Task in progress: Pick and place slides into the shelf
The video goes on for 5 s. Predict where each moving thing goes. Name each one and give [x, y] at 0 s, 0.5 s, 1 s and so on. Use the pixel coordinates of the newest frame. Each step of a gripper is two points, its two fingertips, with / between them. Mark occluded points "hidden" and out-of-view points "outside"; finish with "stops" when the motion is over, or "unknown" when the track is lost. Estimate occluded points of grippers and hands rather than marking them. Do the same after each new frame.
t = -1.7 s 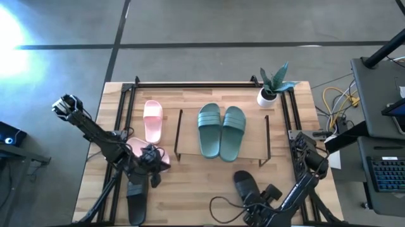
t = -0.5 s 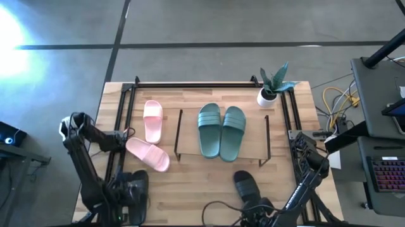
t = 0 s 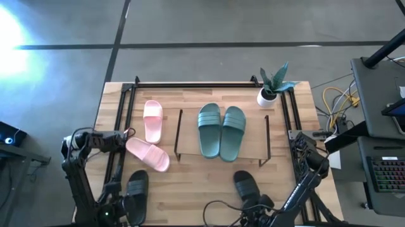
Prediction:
black slide sandal: [137, 197] [138, 197] [139, 196] [143, 197] [162, 199] [197, 187] [204, 191] [211, 195] [216, 199] stops
robot's left gripper: [126, 202]/[127, 203] [130, 194]/[131, 199] [133, 183]/[135, 188] [142, 188]/[142, 188] [167, 187]/[167, 187] [202, 170]/[202, 170] [213, 178]/[213, 178] [217, 184]/[217, 192] [210, 182]/[210, 193] [195, 189]/[194, 196] [202, 202]/[202, 202]
robot's right gripper: [241, 215]/[247, 208] [242, 208]/[248, 201] [243, 209]/[249, 202] [240, 212]/[247, 205] [238, 203]/[244, 197] [242, 205]/[247, 201] [249, 208]/[253, 206] [251, 209]/[254, 207] [251, 209]/[254, 206] [251, 206]/[254, 203] [254, 207]/[258, 205]

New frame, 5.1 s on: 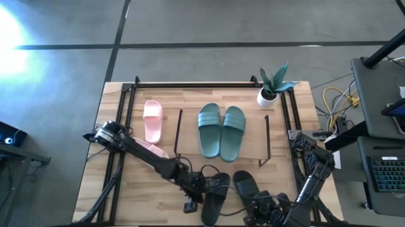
black slide sandal: [216, 199] [222, 199] [229, 199] [232, 199] [232, 199] [226, 198] [219, 197] [218, 197] [224, 195] [228, 194] [228, 194]
black slide sandal: [250, 195] [252, 196] [255, 198] [256, 199] [256, 199] [249, 196] [240, 193] [239, 192] [244, 190] [248, 188] [249, 186]
robot's left gripper: [203, 201]/[203, 202] [205, 199]/[205, 200] [220, 199]/[220, 199] [213, 189]/[213, 190] [205, 180]/[205, 181] [197, 181]/[197, 181] [200, 184]/[200, 184] [202, 194]/[203, 195] [214, 201]/[214, 201] [213, 194]/[213, 195] [210, 203]/[210, 204]
robot's right gripper: [255, 207]/[258, 205] [256, 208]/[259, 206] [256, 208]/[259, 206] [274, 219]/[278, 217] [277, 206]/[280, 204] [262, 198]/[264, 195] [251, 193]/[253, 191] [252, 210]/[254, 209] [253, 218]/[254, 217] outside [247, 225]/[248, 224]

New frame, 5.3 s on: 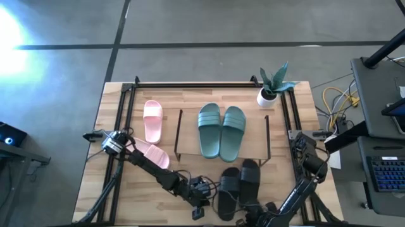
black slide sandal: [228, 194] [228, 193] [228, 192] [228, 187] stops
robot's left gripper: [210, 203]/[210, 204] [209, 199]/[209, 200] [201, 184]/[201, 185] [195, 180]/[195, 180] [192, 175]/[192, 176] [173, 160]/[173, 161] [146, 145]/[146, 146] [142, 151]/[142, 151] [144, 150]/[145, 153] [144, 144]/[146, 147] [145, 143]/[147, 146]
robot's right gripper: [249, 214]/[250, 214] outside [223, 222]/[224, 221] [225, 215]/[226, 214] [219, 216]/[220, 216] [209, 205]/[210, 204] [203, 207]/[204, 206] [208, 208]/[209, 207] [208, 211]/[209, 210] [207, 208]/[208, 208] [206, 205]/[207, 205]

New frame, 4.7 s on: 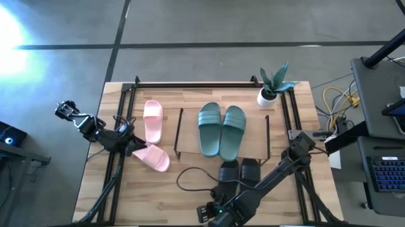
pink slide sandal: [148, 154] [148, 154] [149, 156] [149, 157] [160, 166] [170, 174] [181, 179] [179, 175] [171, 179] [168, 180] [168, 182]
robot's left gripper: [144, 144]/[146, 147] [146, 142]/[149, 145] [148, 149]/[151, 152] [147, 156]/[150, 160] [154, 166]/[154, 166] [169, 168]/[169, 168] [187, 181]/[187, 181] [185, 175]/[185, 175] [175, 177]/[175, 178] [170, 179]/[170, 180] [169, 182]/[173, 183]
robot's right gripper: [206, 207]/[207, 207] [205, 204]/[206, 204] [205, 205]/[206, 204] [205, 204]/[207, 204] [201, 194]/[202, 193] [215, 167]/[216, 166] [224, 150]/[225, 150] [226, 152]/[227, 151] [226, 151]/[227, 150] [226, 153]/[228, 153] [227, 155]/[228, 154]

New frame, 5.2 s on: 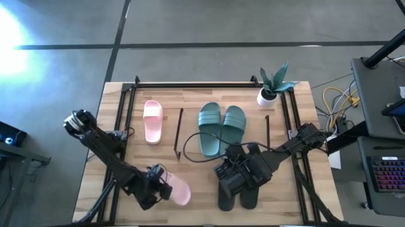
pink slide sandal: [168, 185] [168, 186] [168, 186] [175, 197] [177, 201] [177, 202] [178, 203] [176, 204] [174, 201] [173, 195] [173, 195]
robot's left gripper: [165, 186]/[170, 190] [158, 169]/[164, 174] [158, 163]/[158, 164] [159, 174]/[159, 175] [152, 201]/[152, 202] [152, 201]/[152, 202] [157, 206]/[157, 206] [159, 208]/[159, 208] [158, 207]/[158, 208] [160, 204]/[160, 205] [157, 171]/[157, 172]
robot's right gripper: [227, 155]/[228, 154] [227, 155]/[228, 154] [227, 155]/[228, 155] [228, 165]/[229, 164] [236, 186]/[237, 185] [216, 210]/[216, 210] [201, 219]/[201, 219] [196, 215]/[196, 215] [191, 206]/[191, 206] [188, 185]/[188, 185] [198, 183]/[198, 183]

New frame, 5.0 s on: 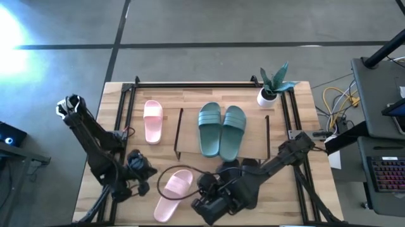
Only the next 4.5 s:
robot's left gripper: [157, 171]/[157, 172] [152, 131]/[153, 133] [149, 117]/[150, 124] [151, 114]/[151, 121] [145, 120]/[147, 127] [148, 119]/[150, 127] [151, 117]/[154, 124] [149, 115]/[151, 123] [148, 112]/[150, 119] [149, 110]/[151, 117]
robot's right gripper: [198, 183]/[198, 183] [213, 189]/[213, 189] [225, 192]/[230, 188] [225, 192]/[231, 188] [225, 192]/[231, 188] [221, 183]/[226, 177] [214, 134]/[218, 128] [207, 114]/[211, 109] [206, 111]/[210, 106] [206, 110]/[210, 105]

